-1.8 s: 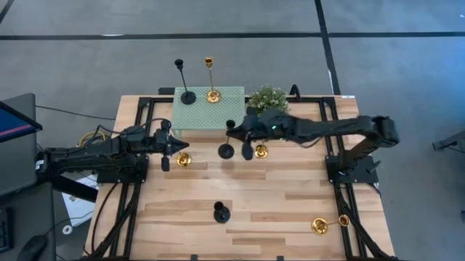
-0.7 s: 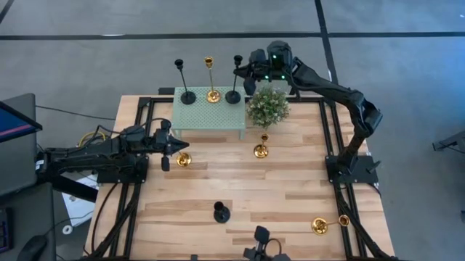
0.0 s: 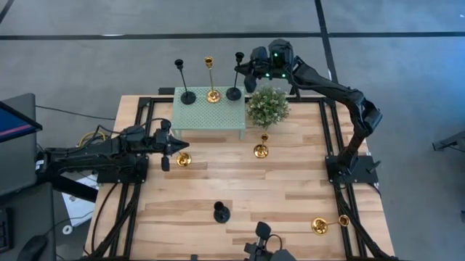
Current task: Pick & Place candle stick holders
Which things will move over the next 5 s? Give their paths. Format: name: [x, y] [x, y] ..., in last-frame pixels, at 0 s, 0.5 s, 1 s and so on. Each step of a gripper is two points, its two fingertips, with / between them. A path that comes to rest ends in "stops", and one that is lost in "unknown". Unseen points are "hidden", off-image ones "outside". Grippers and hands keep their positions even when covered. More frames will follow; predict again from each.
robot's left gripper: [190, 145]/[190, 145] [190, 145]/[190, 145] [190, 145]/[190, 145] [190, 145]/[190, 145] [190, 145]/[190, 145] [190, 145]/[190, 145] [190, 145]/[190, 145] [190, 145]/[190, 145] [190, 144]/[190, 145] [187, 157]/[187, 157] [194, 175]/[194, 175]
robot's right gripper: [235, 69]/[235, 69] [233, 71]/[233, 71] [235, 71]/[235, 71] [235, 70]/[235, 70] [234, 71]/[234, 71] [232, 72]/[233, 71] [240, 72]/[243, 66] [271, 89]/[272, 87] [275, 114]/[275, 114] [269, 142]/[269, 142] [267, 145]/[267, 145]

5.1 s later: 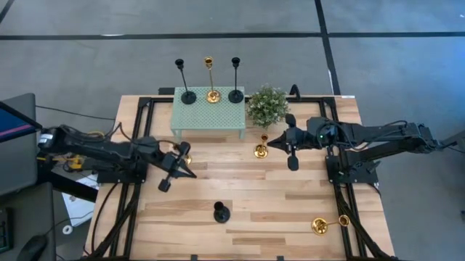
black candlestick holder: [222, 212] [222, 212] [222, 212] [222, 212] [222, 212] [222, 212] [222, 212] [222, 212] [222, 210] [222, 208] [220, 199]
robot's left gripper: [196, 177]/[196, 178] [203, 190]/[203, 190] [208, 196]/[207, 196] [211, 202]/[209, 209] [217, 199]/[212, 213] [224, 201]/[220, 216] [225, 201]/[221, 216] [226, 204]/[221, 218] [225, 206]/[223, 212] [225, 207]/[225, 208] [224, 199]/[224, 199]

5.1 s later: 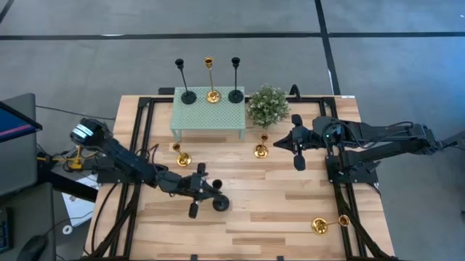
black candlestick holder: [219, 197] [213, 174] [209, 150] [206, 126] [202, 102] [199, 98] stops
robot's left gripper: [222, 195]/[222, 196] [213, 172]/[213, 173] [215, 123]/[215, 124] [208, 102]/[208, 102] [202, 96]/[202, 97] [199, 92]/[200, 92] [198, 96]/[198, 96] [197, 92]/[197, 92] [201, 92]/[202, 92] stops

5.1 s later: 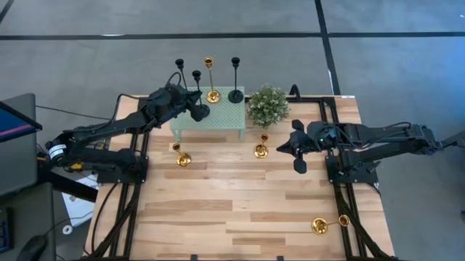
robot's left gripper: [200, 91]/[201, 91] [200, 91]/[201, 92] [197, 89]/[201, 93] [190, 90]/[197, 96] [198, 119]/[199, 125] [211, 156]/[211, 156] [216, 166]/[216, 166] stops
robot's right gripper: [277, 150]/[277, 150] [277, 150]/[277, 150] [277, 151]/[277, 151] [278, 151]/[278, 151] [276, 150]/[276, 150] [287, 155]/[287, 155] [308, 166]/[308, 166] [329, 190]/[329, 190] [345, 205]/[345, 205] [344, 219]/[344, 219] [346, 222]/[346, 222]

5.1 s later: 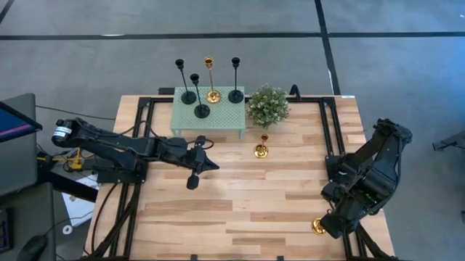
gold candlestick holder: [328, 224] [328, 224] [328, 224] [328, 224] [328, 224] [328, 224] [329, 227] [329, 231] [319, 223] [298, 206] [276, 190]
robot's left gripper: [218, 168]/[218, 168] [219, 167]/[219, 168] [219, 168]/[219, 168] [219, 168]/[219, 168] [219, 168]/[219, 168] [219, 168]/[219, 168] [219, 168]/[219, 168] [219, 168]/[219, 168] [219, 167]/[219, 167] [220, 166]/[220, 168] [236, 166]/[235, 173]
robot's right gripper: [344, 221]/[344, 221] [339, 221]/[343, 217] [337, 223]/[341, 219] [341, 226]/[346, 222] [337, 224]/[341, 220] [340, 225]/[344, 222] [339, 224]/[343, 221] [343, 221]/[344, 220] [321, 205]/[321, 205] [302, 182]/[302, 182] [285, 168]/[285, 168]

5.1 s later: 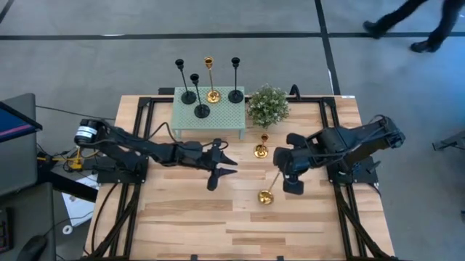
gold candlestick holder: [272, 186] [253, 174] [243, 165] [242, 166] [245, 172] [247, 177] [246, 178] [244, 176] stops
robot's left gripper: [237, 165]/[237, 172] [246, 167]/[245, 173] [248, 168]/[247, 175] [248, 170]/[248, 172] stops
robot's right gripper: [281, 168]/[281, 168] [266, 160]/[266, 160] [254, 156]/[254, 156] [255, 158]/[255, 158] [256, 162]/[256, 162] [261, 168]/[261, 168] [260, 166]/[260, 166] [255, 164]/[255, 164] [255, 164]/[255, 164] [256, 172]/[256, 166] [268, 166]/[268, 159]

